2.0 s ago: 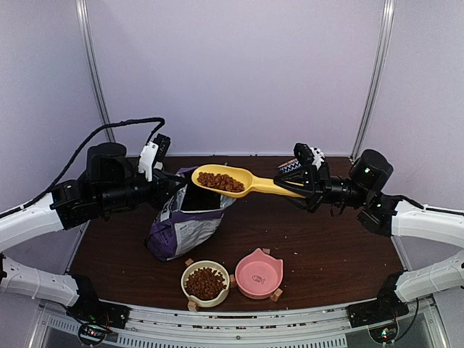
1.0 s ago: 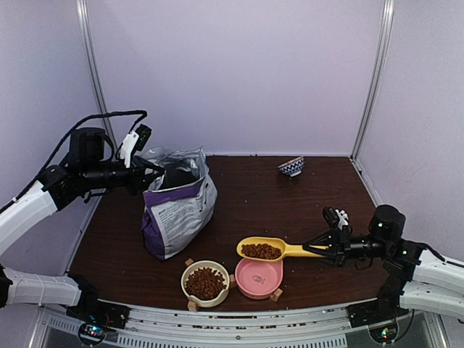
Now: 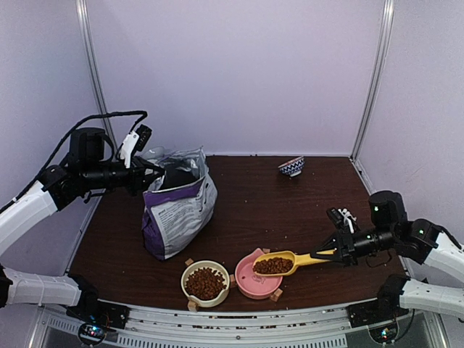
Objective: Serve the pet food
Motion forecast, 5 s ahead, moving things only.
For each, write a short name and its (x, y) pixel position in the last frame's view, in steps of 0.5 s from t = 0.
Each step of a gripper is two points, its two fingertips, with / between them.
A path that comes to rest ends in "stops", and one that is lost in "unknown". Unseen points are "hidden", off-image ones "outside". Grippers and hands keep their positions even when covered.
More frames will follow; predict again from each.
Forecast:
yellow plastic scoop: (286, 262) (291, 260) (299, 254) (293, 236) (272, 209) (252, 181) (231, 206) hidden hidden hidden (222, 212)
purple puppy food bag: (178, 202) (178, 202) (178, 202) (180, 206) (183, 212) (187, 218) (195, 223) (201, 225) (198, 226) (196, 224) (194, 222)
robot's left gripper: (163, 171)/(163, 171) (164, 172)/(164, 172) (164, 172)/(164, 172) (164, 173)/(164, 173) (167, 174)/(167, 174) (187, 189)/(187, 189) (203, 201)/(203, 201) (221, 197)/(221, 197) (224, 206)/(224, 206) (213, 203)/(213, 203) (190, 192)/(191, 192)
robot's right gripper: (311, 255)/(313, 258) (316, 250)/(319, 252) (322, 241)/(326, 244) (325, 231)/(329, 233) (315, 219)/(319, 221) (288, 170)/(289, 173) (241, 196)/(249, 194) (223, 215)/(231, 213) (214, 230)/(220, 229) (217, 224)/(221, 225) (245, 208)/(247, 212)

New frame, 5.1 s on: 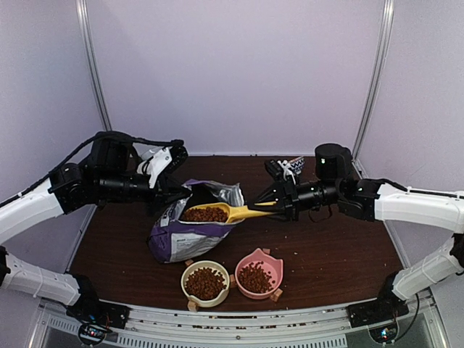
yellow plastic scoop: (222, 212) (228, 202) (231, 193) (233, 185) (247, 185) (265, 223) (276, 247) (285, 265) (293, 261) (300, 257) (306, 252)
purple puppy food bag: (194, 222) (191, 218) (188, 215) (187, 213) (184, 208) (180, 203) (178, 201) stops
robot's left gripper: (189, 192)/(189, 192) (186, 187)/(186, 187) (181, 180)/(181, 180) (180, 179)/(180, 179) (174, 173)/(174, 173) (165, 167)/(165, 167) (163, 167)/(163, 167) (161, 167)/(161, 168) stops
robot's right gripper: (249, 206)/(250, 211) (259, 195)/(259, 201) (264, 188)/(263, 195) (267, 181)/(265, 189) (286, 179)/(283, 186) (302, 220)/(299, 226) (307, 250)/(307, 255) (313, 262)/(314, 266) (318, 254)/(321, 259) (322, 248)/(326, 251) (326, 240)/(330, 243)

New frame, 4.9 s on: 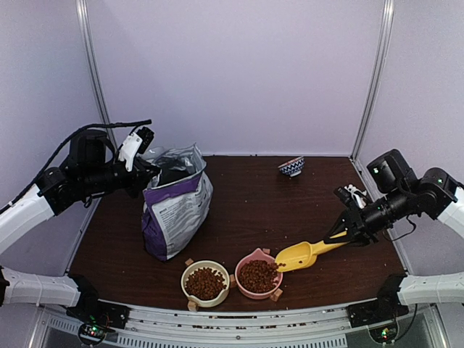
yellow plastic scoop: (305, 253) (310, 242) (306, 229) (300, 218) (301, 217) (301, 220) stops
purple puppy food bag: (175, 200) (175, 200) (175, 200) (174, 201) (174, 202) (175, 202) (175, 202) (177, 201) (192, 185) (223, 183) (227, 197)
robot's left gripper: (158, 169)/(158, 169) (158, 169)/(158, 169) (158, 169)/(158, 169) (156, 171)/(156, 171) (158, 171)/(158, 171) (158, 169)/(158, 169) (159, 169)/(159, 169) (159, 169)/(159, 169) (177, 148)/(177, 148) (218, 145)/(219, 145) (213, 153)/(223, 154)
robot's right gripper: (325, 241)/(330, 243) (331, 230)/(336, 232) (327, 215)/(332, 217) (313, 218)/(319, 220) (307, 220)/(320, 227) (315, 191)/(339, 203) (230, 156)/(252, 165) (200, 173)/(205, 174) (205, 133)/(206, 133) (208, 130)/(208, 130) (203, 137)/(220, 137)

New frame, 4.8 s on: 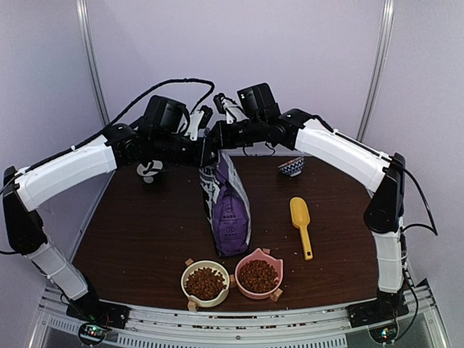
purple puppy food bag: (226, 197) (228, 196) (228, 196) (225, 195) (215, 194) (213, 193) (215, 202) (216, 203) (219, 203) stops
robot's left gripper: (220, 155)/(220, 155) (184, 141)/(204, 141) (141, 155)/(162, 152) (137, 158)/(158, 157) (133, 156)/(154, 158) (144, 156)/(159, 166) (167, 139)/(172, 151) (178, 154)/(179, 160) (181, 161)/(181, 161) (181, 162)/(181, 162) (178, 164)/(178, 164)
robot's right gripper: (205, 140)/(208, 140) (223, 134)/(251, 133) (234, 172)/(268, 165) (222, 178)/(238, 174) (214, 168)/(214, 167) (229, 165)/(230, 165) (236, 173)/(236, 173) (238, 173)/(238, 173) (240, 159)/(244, 148) (214, 171)/(220, 155) (213, 165)/(213, 165)

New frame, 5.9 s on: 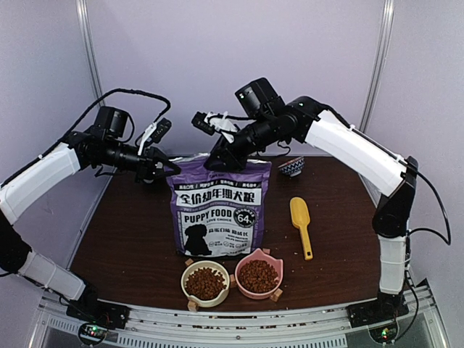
robot's left gripper: (180, 171)/(180, 171) (182, 173)/(182, 173) (193, 173)/(193, 179) (194, 174)/(194, 174) (194, 169)/(195, 177) (194, 168)/(195, 178) (193, 164)/(194, 169) (192, 169)/(192, 169) stops
robot's right gripper: (206, 167)/(209, 160) (198, 169)/(202, 159) (199, 166)/(200, 165) (201, 171)/(205, 159) (216, 169)/(217, 168) (217, 169)/(217, 169) (217, 170)/(217, 169) (217, 170)/(217, 169) (241, 175)/(247, 161) (268, 176)/(276, 162) (257, 175)/(261, 167)

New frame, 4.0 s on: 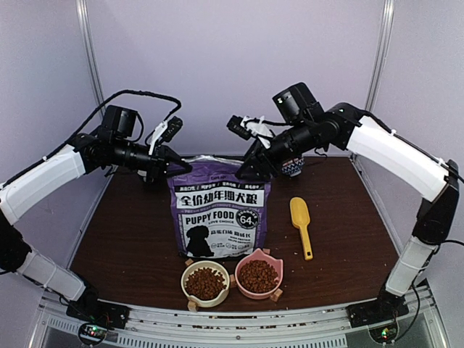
purple puppy food bag: (220, 207) (220, 207) (219, 207) (208, 208) (187, 209) stops
robot's left gripper: (191, 169)/(191, 169) (190, 169)/(190, 169) (190, 169)/(190, 169) (186, 161)/(189, 173) (202, 146)/(208, 167) (211, 169)/(211, 169) (211, 169)/(211, 170) (211, 169)/(211, 170) (210, 167)/(211, 171) (206, 167)/(206, 167) (206, 167)/(206, 168)
robot's right gripper: (238, 175)/(244, 162) (269, 176)/(277, 161) (257, 175)/(262, 166) (243, 169)/(243, 168) (219, 172)/(219, 171) (219, 172)/(221, 169) (219, 171)/(223, 163) (216, 172)/(219, 168) (214, 165)/(214, 165) (217, 168)/(220, 163) (224, 173)/(228, 167)

